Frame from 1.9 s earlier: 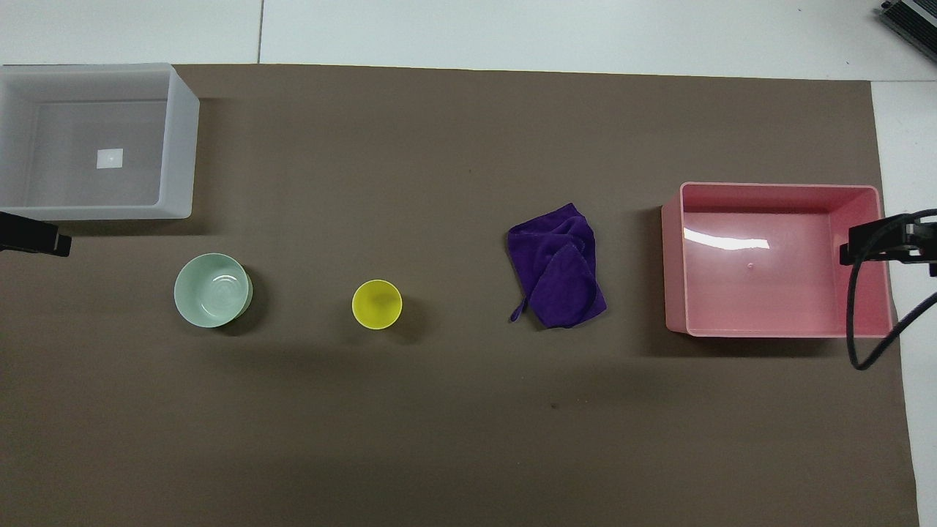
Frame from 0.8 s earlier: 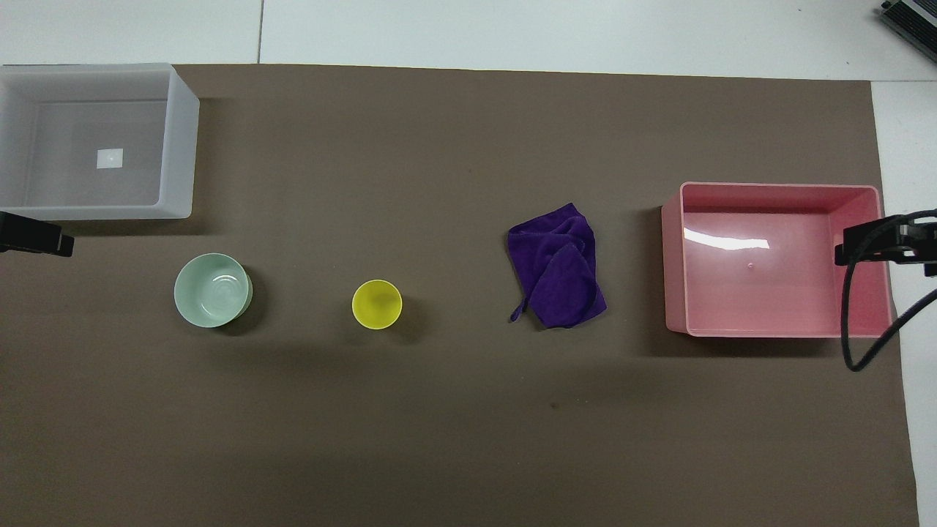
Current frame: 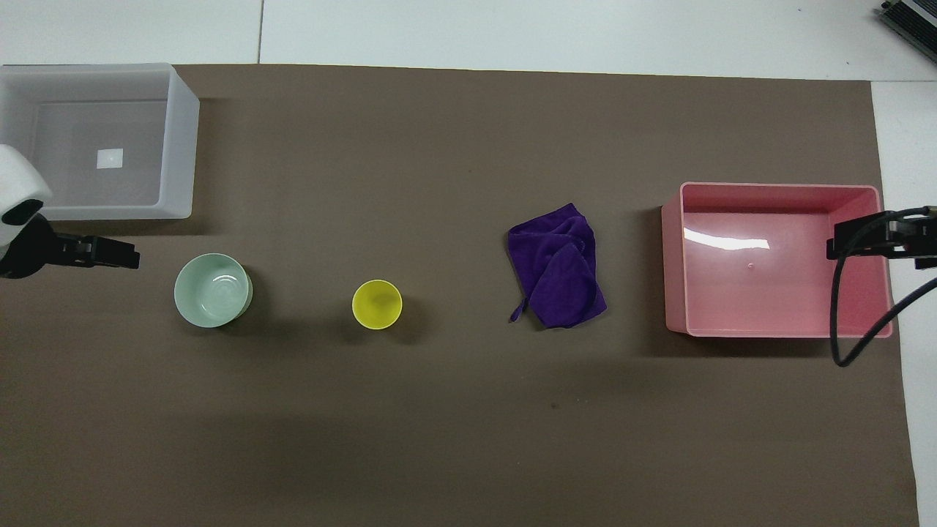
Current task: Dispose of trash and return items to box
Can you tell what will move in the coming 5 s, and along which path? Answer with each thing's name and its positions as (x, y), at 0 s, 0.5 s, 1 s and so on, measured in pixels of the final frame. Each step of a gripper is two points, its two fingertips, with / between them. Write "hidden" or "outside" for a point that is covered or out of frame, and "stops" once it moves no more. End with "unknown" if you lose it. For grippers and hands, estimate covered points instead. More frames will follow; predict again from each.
pale green bowl: (214, 290) (214, 290) (214, 290) (214, 290) (222, 292) (207, 273) (156, 209) (98, 154) (82, 131) (75, 126) (96, 140)
purple cloth: (556, 268) (556, 268) (556, 268) (556, 268) (556, 268) (556, 268) (559, 267) (562, 265) (590, 265) (648, 249) (743, 228)
robot's left gripper: (132, 258)/(66, 256) (175, 278)/(118, 276) (201, 288)/(148, 287) (208, 298)/(159, 300) (195, 294)/(190, 295) (179, 275)/(178, 276) (120, 213)/(118, 213) (56, 157)/(54, 157) (44, 134)/(42, 134) (35, 128)/(33, 128) (59, 141)/(57, 142)
robot's right gripper: (917, 258)/(834, 249) (912, 261)/(830, 252) (864, 237)/(787, 230) (744, 203)/(677, 200) (625, 204)/(571, 203) (595, 235)/(544, 237) (583, 247)/(560, 248) (574, 249)/(572, 249) (595, 247)/(593, 247) (656, 229)/(653, 229) (781, 198)/(778, 197)

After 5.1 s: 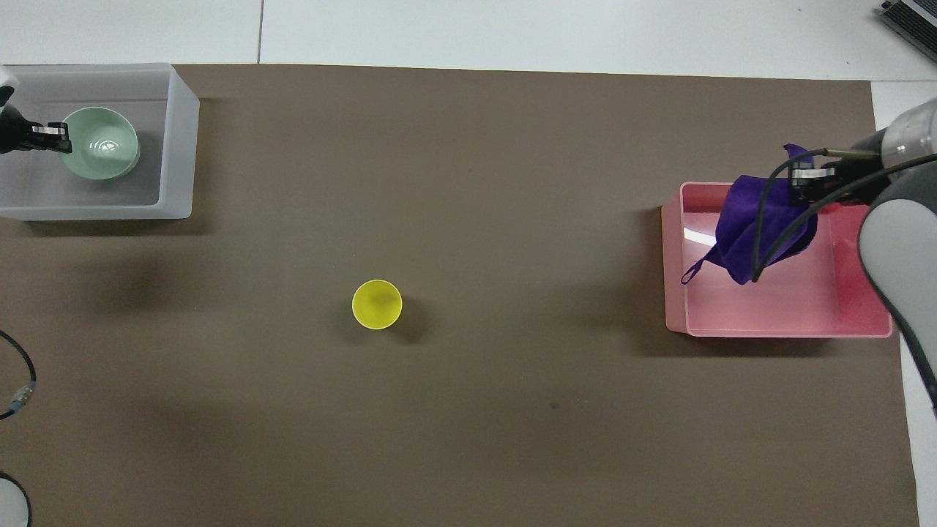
yellow cup: (378, 305) (378, 305) (378, 305) (378, 305) (378, 305) (378, 305) (378, 305) (378, 305) (378, 305) (378, 302) (350, 280)
purple cloth: (761, 224) (776, 247) (763, 270) (757, 280) stops
robot's left gripper: (63, 144)/(61, 145) (69, 151)/(67, 152) (77, 152)/(53, 153) (69, 130)/(11, 132) (104, 130)/(39, 124) (210, 163)/(148, 154) (311, 207)/(252, 199) (354, 269)/(298, 260) (380, 297)/(327, 293) (363, 299)/(354, 298) (344, 279)/(341, 279)
robot's right gripper: (801, 198)/(798, 198) (806, 229)/(803, 229) (774, 263)/(772, 262) (783, 262)/(756, 259) (840, 243)/(779, 235) (887, 237)/(815, 229) outside/(873, 252) outside/(871, 258) (932, 270)/(848, 264) (925, 268)/(841, 262) (925, 266)/(841, 261)

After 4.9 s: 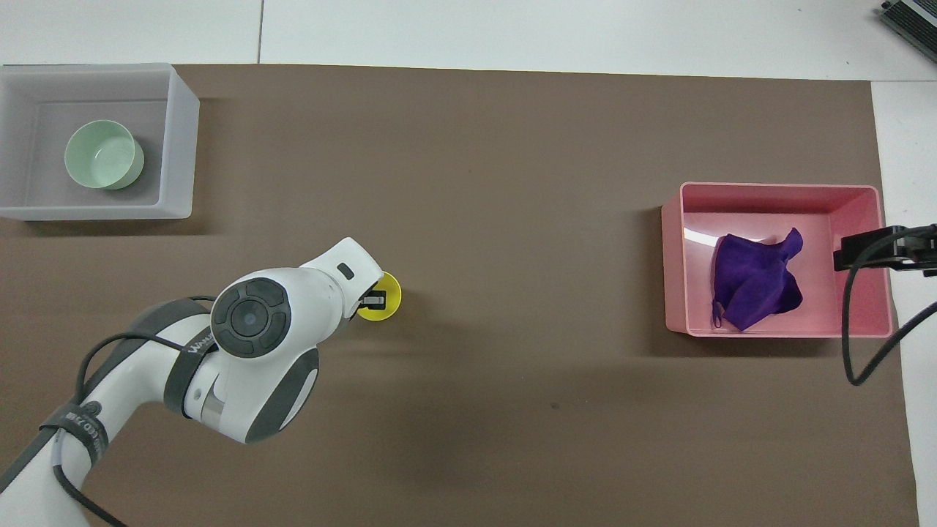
yellow cup: (378, 296) (268, 232) (135, 161) (66, 128) (65, 132) (79, 144) (93, 156) stops
robot's left gripper: (357, 291)/(355, 291) (255, 232)/(252, 232) (101, 157)/(98, 157) (26, 123)/(23, 123) (36, 131)/(34, 131) (46, 142)/(44, 142) (71, 156)/(69, 156) (75, 154)/(55, 155) (60, 138)/(4, 137) (103, 167)/(43, 157) (163, 190)/(98, 182)

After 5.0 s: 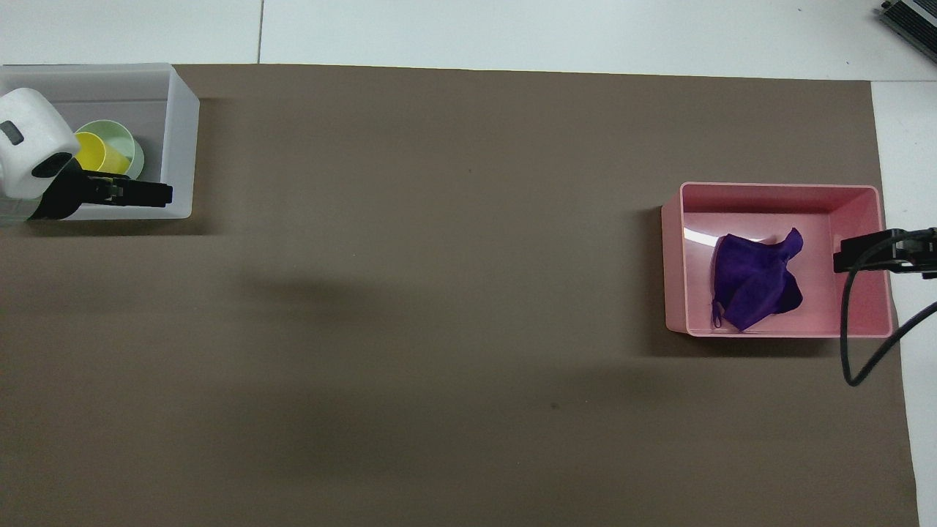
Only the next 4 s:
robot's left gripper: (164, 191)/(99, 183) (147, 204)/(77, 194) (128, 216)/(54, 204) (107, 215)/(28, 201) (83, 213)/(0, 199) (106, 228)/(25, 212) (99, 231)/(18, 216) (90, 232)/(9, 219) (80, 231)/outside

